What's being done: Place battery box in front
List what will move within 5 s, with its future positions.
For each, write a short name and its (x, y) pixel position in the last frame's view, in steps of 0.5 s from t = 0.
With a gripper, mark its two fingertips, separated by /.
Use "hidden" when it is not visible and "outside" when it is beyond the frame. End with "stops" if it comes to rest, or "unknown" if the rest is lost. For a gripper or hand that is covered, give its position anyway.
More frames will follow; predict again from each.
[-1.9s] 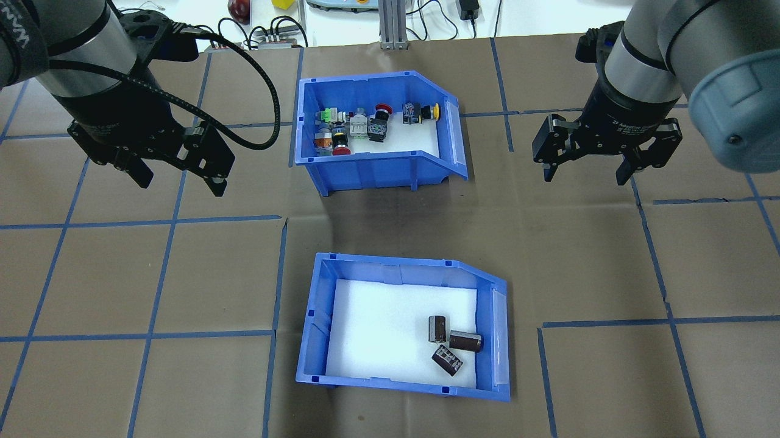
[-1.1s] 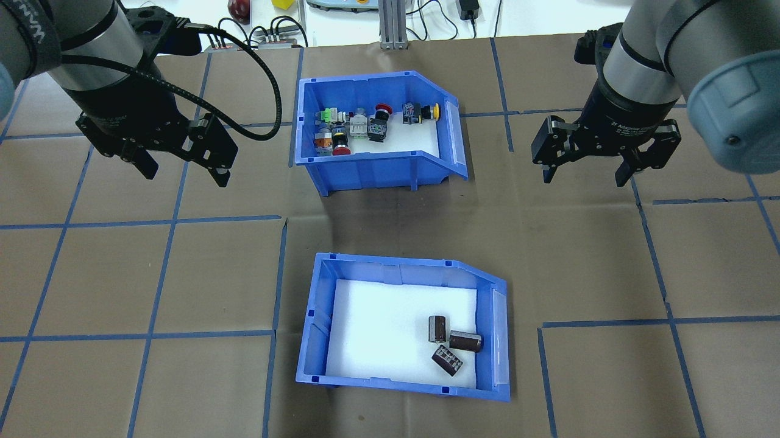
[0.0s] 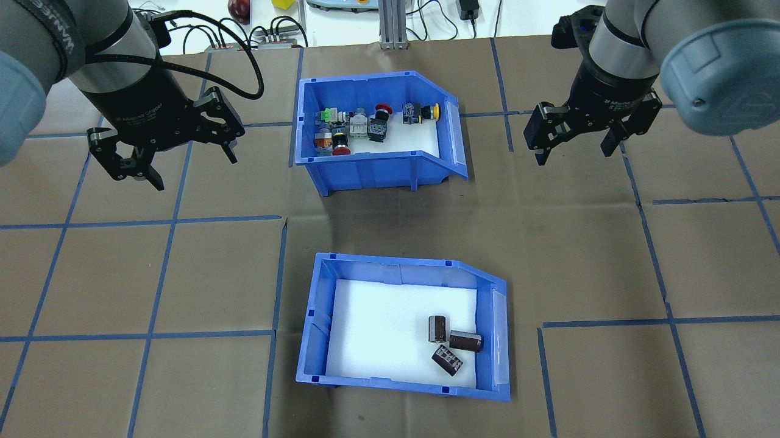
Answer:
blue bin with dark batteries: (403, 326) (403, 326) (403, 326) (403, 326) (403, 326) (403, 326) (403, 326) (403, 326) (403, 323) (399, 309) (371, 278)
blue bin with colorful push buttons: (379, 131) (379, 131) (379, 131) (379, 131) (379, 131) (379, 131) (379, 131) (381, 134) (389, 118) (425, 93) (497, 94)
robot's left gripper: (165, 183)/(231, 159) (235, 255)/(280, 200) (285, 365)/(301, 295) (305, 429)/(308, 357) (324, 422)/(325, 355) (359, 406)/(357, 343) (374, 416)/(373, 354) (377, 403)/(377, 365) (386, 378)/(386, 378) (385, 372)/(385, 372) (353, 339)/(353, 339)
robot's right gripper: (541, 161)/(603, 153) (530, 147)/(572, 118) (498, 132)/(516, 92) (422, 127)/(430, 86) (363, 164)/(366, 122) (347, 191)/(347, 152) (364, 191)/(364, 173) (361, 183)/(361, 179) (365, 155)/(365, 152) (405, 128)/(405, 124) (479, 126)/(479, 123)

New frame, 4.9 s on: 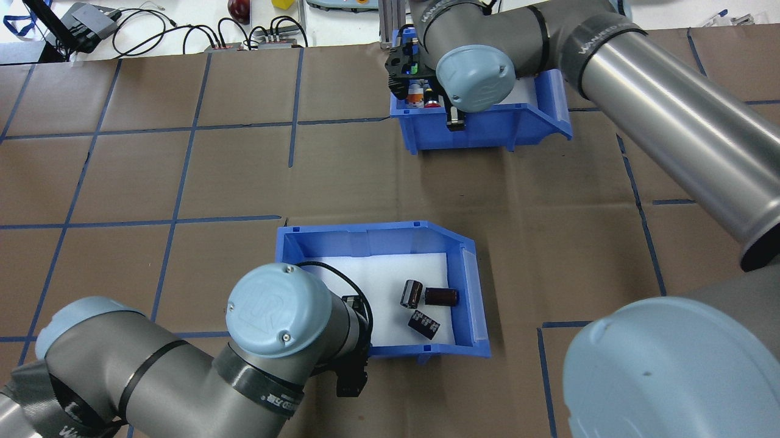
blue bin with dark batteries: (381, 290) (342, 246) (344, 180) (378, 136) (411, 113) (417, 117) (416, 126) (409, 128) stops
blue bin with colorful push buttons: (479, 91) (547, 101) (600, 121) (621, 149) (627, 163) (634, 181) (637, 200) (618, 229) (566, 245) (514, 260) (464, 268)
robot's left gripper: (364, 353)/(364, 353) (319, 301)/(319, 301) (319, 224)/(319, 224) (357, 175)/(357, 175) (394, 151)/(394, 150) (404, 153)/(404, 145) (405, 166)/(401, 133) (391, 159)/(388, 124) (303, 156)/(339, 115) (200, 182)/(272, 165) (178, 212)/(251, 221)
robot's right gripper: (460, 124)/(460, 121) (534, 134)/(533, 131) (600, 150)/(599, 146) (618, 185)/(616, 181) (621, 205)/(620, 201) (641, 217)/(640, 213) (640, 248)/(638, 244) (618, 280)/(616, 276) (548, 304)/(547, 299) (494, 320)/(494, 315) (447, 328)/(446, 322)

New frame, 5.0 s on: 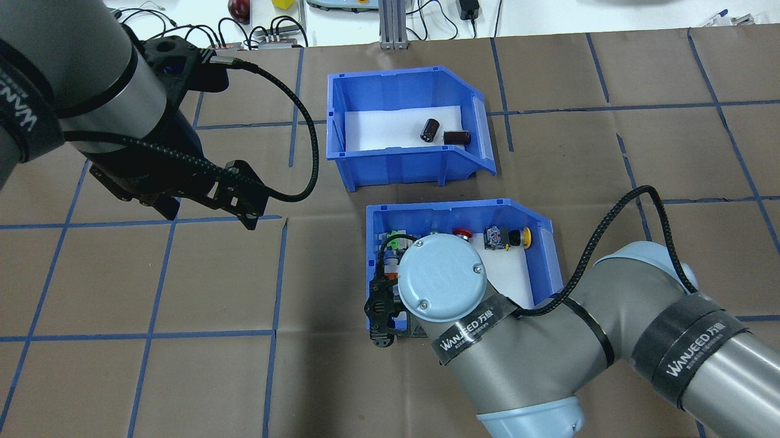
blue bin with colorful push buttons: (463, 268) (451, 279) (451, 288) stops
robot's left gripper: (177, 212)/(250, 221) (161, 231)/(232, 236) (149, 231)/(221, 236) (143, 227)/(216, 232) (145, 213)/(217, 218) stops
robot's right gripper: (446, 328)/(446, 322) (433, 362)/(431, 307) (425, 362)/(423, 305) (433, 331)/(434, 271) (481, 279)/(492, 224) (538, 232)/(565, 186) (547, 182)/(600, 156) (550, 158)/(615, 150) (550, 153)/(617, 153) (547, 160)/(614, 160) (548, 158)/(614, 159)

